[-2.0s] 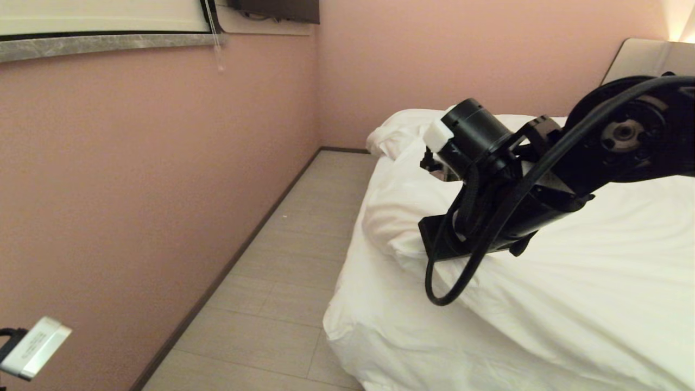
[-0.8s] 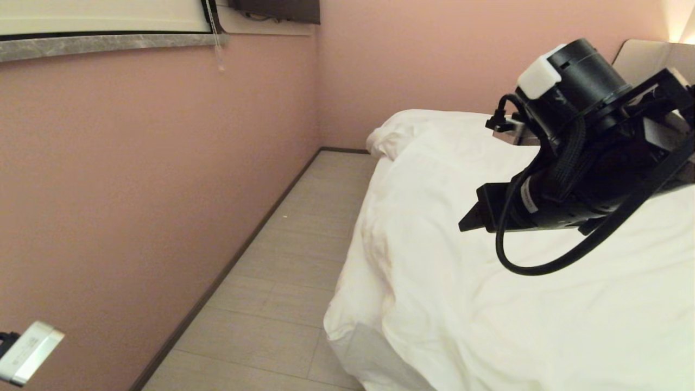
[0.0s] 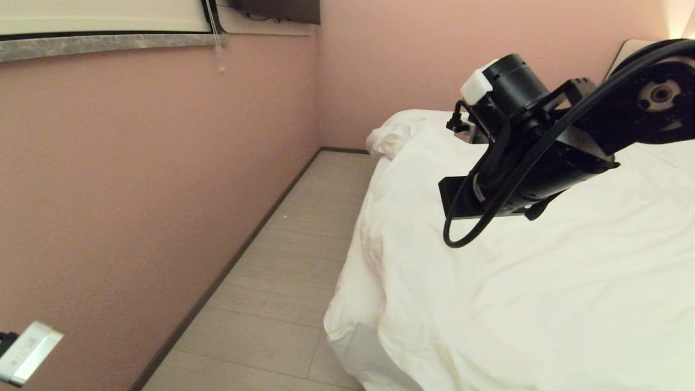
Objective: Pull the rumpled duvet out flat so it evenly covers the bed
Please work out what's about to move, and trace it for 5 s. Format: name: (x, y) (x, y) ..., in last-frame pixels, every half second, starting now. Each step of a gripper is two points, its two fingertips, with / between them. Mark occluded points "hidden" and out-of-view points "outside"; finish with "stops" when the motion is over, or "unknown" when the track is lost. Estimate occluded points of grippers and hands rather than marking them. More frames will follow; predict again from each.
robot's left gripper: outside outside outside outside outside outside outside outside outside (169, 333)/(170, 333) (255, 276)/(256, 276)
robot's right gripper: (437, 207)/(440, 206) (415, 213)/(415, 213) (518, 192)/(518, 192) outside outside outside outside outside outside stops

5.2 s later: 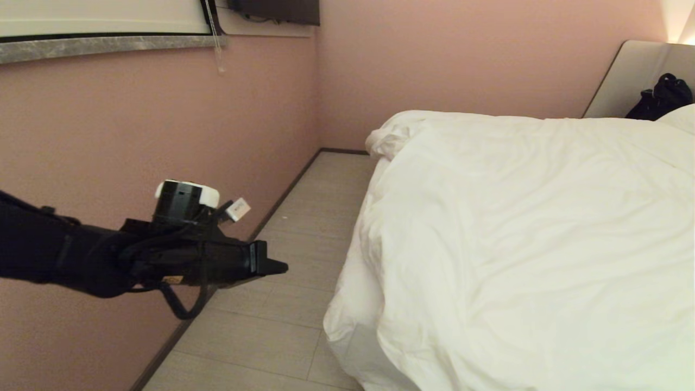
white duvet: (536, 250) (536, 250) (536, 250) (536, 250) (537, 250) (539, 250) (542, 250) (545, 250) (550, 247) (557, 240) (555, 240)
robot's left gripper: (278, 268)/(279, 267) (311, 262)/(312, 262) (323, 257)/(342, 253) (343, 246)/(370, 240) (368, 262)/(400, 262) (383, 269)/(418, 272) (390, 268)/(411, 269) (409, 264)/(410, 264) (478, 267)/(480, 267) (523, 282)/(525, 282) (480, 264)/(483, 265)

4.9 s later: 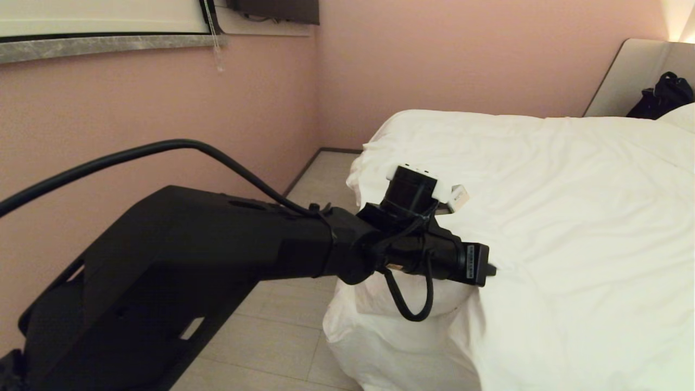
white duvet: (555, 240) (552, 241) (544, 245) (537, 245) stops
robot's left gripper: (485, 265)/(486, 265) (463, 250)/(493, 252) (406, 270)/(451, 273) (351, 285)/(405, 287) (312, 271)/(342, 268) (326, 262)/(327, 262) (330, 268)/(332, 268) (324, 286)/(337, 291) (337, 279)/(361, 301) (346, 293)/(370, 329) (360, 283)/(386, 319)

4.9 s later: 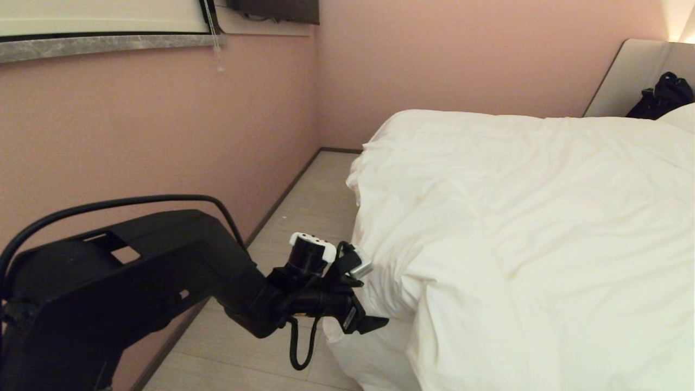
white duvet: (535, 245) (535, 245) (536, 245) (539, 245) (545, 244) stops
robot's left gripper: (358, 282)/(384, 318) (370, 279)/(395, 317) (376, 279)/(398, 312) (392, 277)/(394, 279) (399, 231)/(400, 233) (452, 215)/(454, 217) (481, 228)/(483, 230) (492, 257)/(494, 259) (485, 259)/(492, 266) (469, 246)/(502, 273) (419, 253)/(461, 282)

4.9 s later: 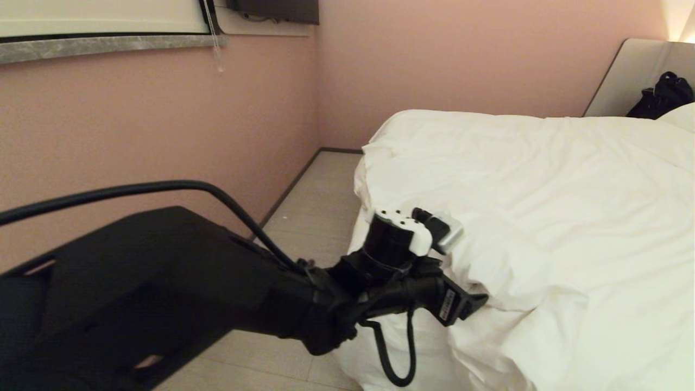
robot's left gripper: (432, 256)/(476, 287) (356, 246)/(365, 251) (350, 254)/(351, 255) (363, 258)/(364, 259) (378, 267)/(379, 268) (391, 275)/(393, 277) (391, 267)/(409, 286) (394, 261)/(418, 286) (405, 262)/(432, 292) (411, 264)/(439, 295) (422, 274)/(438, 292)

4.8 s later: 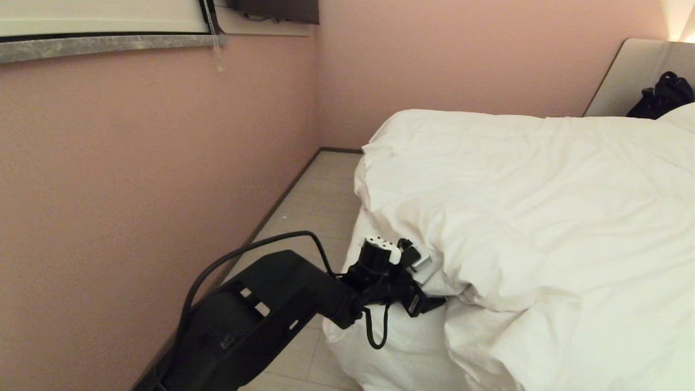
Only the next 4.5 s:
white duvet: (547, 241) (547, 242) (546, 242) (541, 244) (530, 249) (519, 255) (506, 260) (495, 264) (486, 266) (478, 268)
robot's left gripper: (417, 269)/(441, 295) (430, 280)/(431, 282) (424, 282)/(426, 283) (403, 279)/(405, 280) (364, 269)/(365, 270) (317, 281)/(319, 281) (269, 292)/(271, 293) (230, 319)/(231, 320) (190, 315)/(192, 315) (161, 332)/(163, 332)

